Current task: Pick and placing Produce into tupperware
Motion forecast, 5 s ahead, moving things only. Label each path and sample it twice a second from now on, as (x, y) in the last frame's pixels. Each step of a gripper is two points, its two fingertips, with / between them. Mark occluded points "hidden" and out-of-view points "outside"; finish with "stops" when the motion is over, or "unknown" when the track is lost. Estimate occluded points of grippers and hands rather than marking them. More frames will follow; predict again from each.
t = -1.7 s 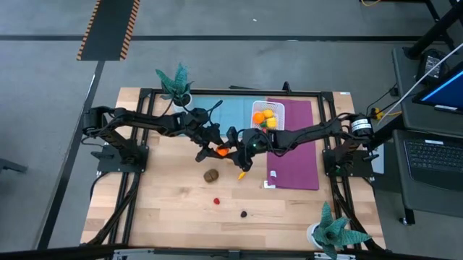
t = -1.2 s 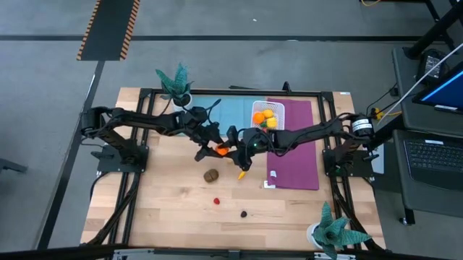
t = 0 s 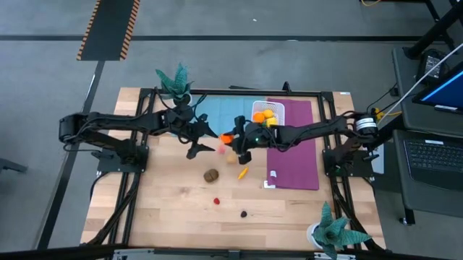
orange tangerine: (227, 138) (242, 127) (255, 129) (264, 125) (269, 116) (268, 116) (268, 114) (268, 117) (268, 121) (263, 123) (262, 124)
robot's left gripper: (218, 138)/(215, 149) (209, 128)/(207, 141) (205, 125)/(205, 137) (202, 116)/(205, 127) stops
robot's right gripper: (225, 142)/(224, 135) (239, 129)/(240, 121) (253, 135)/(254, 127) (261, 123)/(265, 117) (266, 118)/(271, 112) (263, 121)/(267, 115) (266, 116)/(269, 110) (265, 120)/(269, 115) (265, 125)/(268, 120) (260, 126)/(263, 121) (259, 126)/(263, 121)

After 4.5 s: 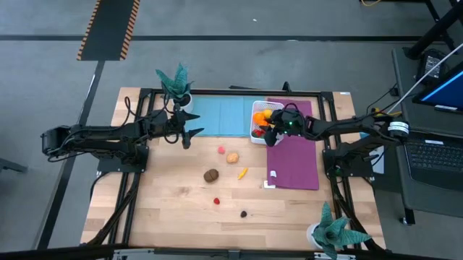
robot's left gripper: (201, 117)/(204, 128) (201, 117)/(204, 128) (201, 117)/(204, 128) (202, 120)/(205, 131) (205, 132)/(206, 145) (206, 140)/(205, 153) (205, 144)/(204, 156) stops
robot's right gripper: (260, 126)/(263, 121) (259, 126)/(263, 121) (258, 127)/(263, 119) (256, 125)/(260, 115) (256, 131)/(259, 122) (254, 153)/(254, 142) (250, 169)/(247, 158) (248, 177)/(243, 168) (246, 179)/(242, 171) (244, 177)/(242, 173) (242, 172)/(242, 171)

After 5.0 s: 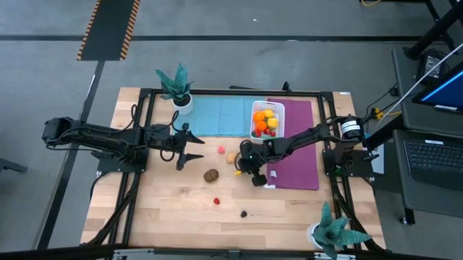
small yellow banana: (241, 171) (245, 154) (252, 140) (263, 132) (267, 126) (268, 120) (269, 116) (269, 118) (267, 119) stops
robot's right gripper: (242, 172)/(242, 171) (240, 159)/(240, 159) (252, 141)/(252, 141) (261, 133)/(261, 133) (265, 125)/(265, 125) (267, 120)/(267, 120) (267, 115)/(267, 115) (270, 118)/(270, 118) (267, 119)/(267, 119) stops

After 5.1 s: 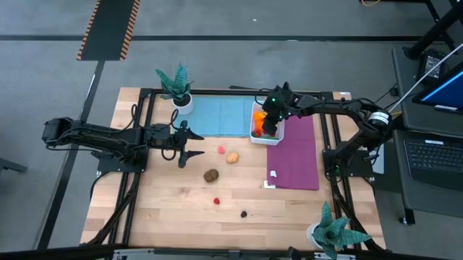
robot's left gripper: (205, 140)/(205, 152) (205, 140)/(205, 152) (205, 139)/(205, 152) (201, 144)/(202, 156) (201, 162)/(204, 174) (204, 173)/(208, 185) (203, 170)/(209, 185) (204, 170)/(211, 185) (208, 167)/(215, 182) stops
robot's right gripper: (265, 119)/(265, 118) (264, 118)/(267, 113) (257, 132)/(258, 125) (251, 140)/(251, 134) (253, 143)/(252, 137) (256, 149)/(254, 143) stops

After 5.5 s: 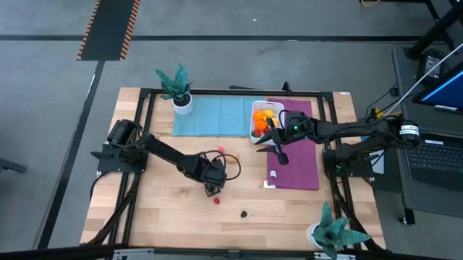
brown kiwi: hidden hidden (201, 136) (204, 141) (207, 145) (218, 138) (232, 129) (242, 126) (252, 125) (260, 123) (260, 123)
robot's left gripper: (210, 168)/(214, 178) (210, 146)/(213, 157) (204, 131)/(207, 142) (206, 137)/(206, 148) (213, 140)/(212, 152) (223, 130)/(225, 141) (235, 124)/(238, 134) (245, 117)/(248, 128) (261, 117)/(262, 128) stops
robot's right gripper: (257, 151)/(255, 145) (257, 147)/(255, 141) (266, 135)/(265, 129) (276, 141)/(274, 135) (278, 154)/(275, 148) (272, 135)/(272, 130) (273, 128)/(274, 123) (274, 125)/(275, 120) (279, 125)/(280, 120) (282, 131)/(283, 125) (282, 131)/(283, 126)

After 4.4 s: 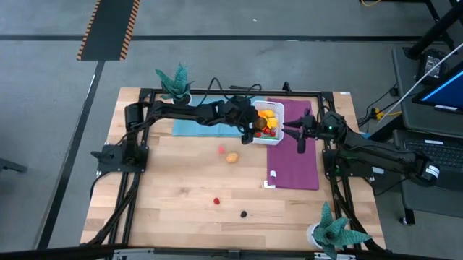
brown kiwi: (260, 123) (260, 123) (261, 124) (261, 127) (264, 129) (273, 132) (275, 130) (275, 130) (275, 130) hidden hidden
robot's left gripper: (262, 120)/(263, 130) (261, 119)/(261, 129) (261, 120)/(261, 131) (263, 125)/(263, 136) (263, 124)/(263, 135) (263, 123)/(263, 134) (253, 127)/(252, 139) (228, 130)/(229, 143) (219, 134)/(220, 146) (218, 134)/(219, 147) (215, 135)/(216, 148)
robot's right gripper: (282, 129)/(283, 124) (282, 131)/(283, 126) (282, 131)/(283, 126) (282, 131)/(283, 126) (282, 131)/(283, 126) (282, 131)/(283, 127) (282, 131)/(283, 126) (279, 141)/(278, 135) (266, 145)/(266, 132) (250, 146)/(249, 129) (243, 162)/(239, 146)

